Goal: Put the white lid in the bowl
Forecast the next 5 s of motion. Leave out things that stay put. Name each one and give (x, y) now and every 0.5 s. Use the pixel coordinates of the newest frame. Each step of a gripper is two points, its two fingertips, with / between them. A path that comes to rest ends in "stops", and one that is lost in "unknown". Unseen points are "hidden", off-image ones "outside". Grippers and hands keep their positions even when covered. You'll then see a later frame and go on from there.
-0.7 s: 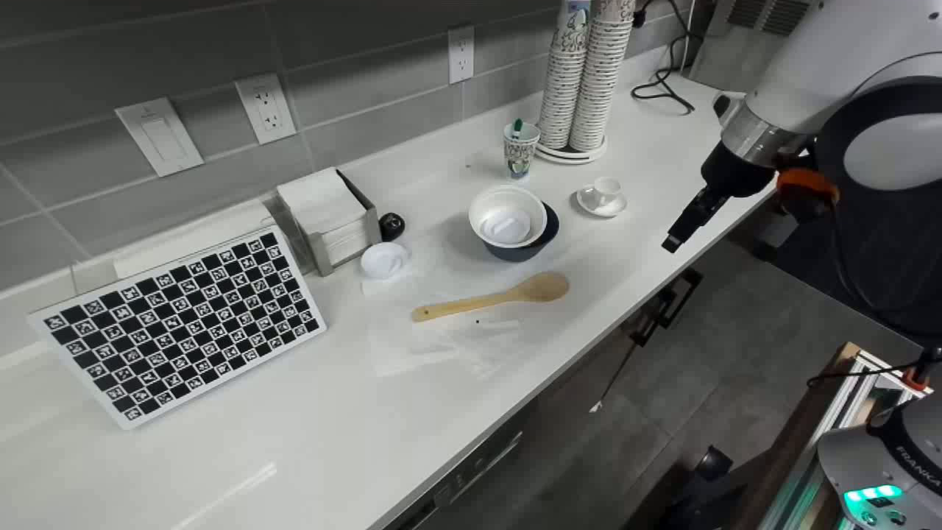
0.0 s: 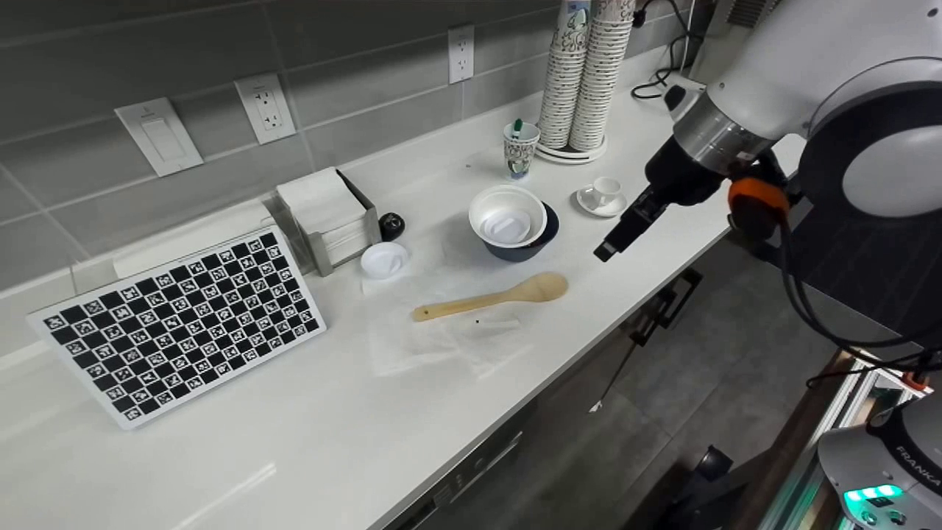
gripper: (626, 227)/(602, 254) (549, 202)/(509, 228) (538, 197)/(495, 222) (509, 215)/(460, 232) (456, 233)/(408, 247) (432, 248)/(386, 260) (431, 241)/(386, 245) (431, 246)/(387, 249) (424, 255)/(392, 254) (407, 258)/(397, 258) (399, 251)/(398, 250)

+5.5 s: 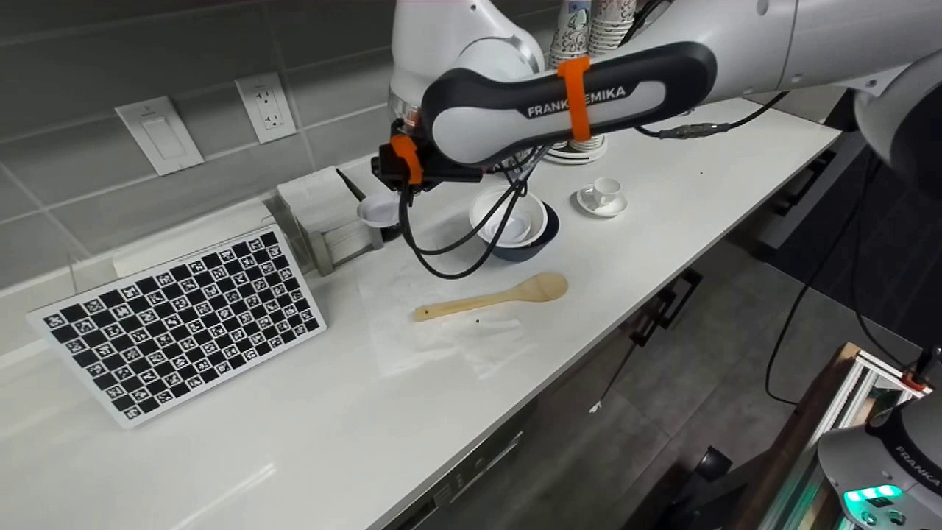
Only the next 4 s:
white plastic lid: (381, 209) (443, 202) (520, 220) (538, 217) (531, 207) (517, 206) (505, 212) (502, 218) (505, 223)
gripper: (408, 202)/(407, 202) (465, 192)/(464, 192) (542, 210)/(540, 210) (568, 219)/(567, 219) (558, 205)/(557, 205) (543, 202)/(542, 201) (530, 208)/(529, 207) (533, 215)/(518, 211) (561, 204)/(521, 200)

